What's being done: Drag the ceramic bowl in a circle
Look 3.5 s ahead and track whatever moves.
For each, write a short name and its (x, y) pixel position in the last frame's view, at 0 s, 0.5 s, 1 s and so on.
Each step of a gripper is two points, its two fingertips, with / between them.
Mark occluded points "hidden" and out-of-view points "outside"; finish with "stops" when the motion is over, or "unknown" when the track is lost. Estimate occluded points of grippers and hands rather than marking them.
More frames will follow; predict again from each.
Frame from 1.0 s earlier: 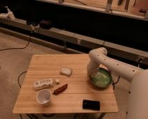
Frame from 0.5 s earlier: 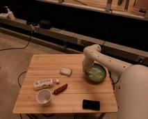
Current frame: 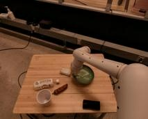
green ceramic bowl: (83, 75) (82, 81) (84, 89) (96, 89) (105, 88) (105, 81) (96, 75) (83, 74)
robot's right gripper: (74, 76)/(73, 76) (72, 82)/(71, 82) (74, 90)/(73, 90) (85, 93)/(84, 93) (95, 86)/(94, 86) (95, 80)/(94, 80) (85, 74)/(84, 74) (72, 77)/(71, 77)

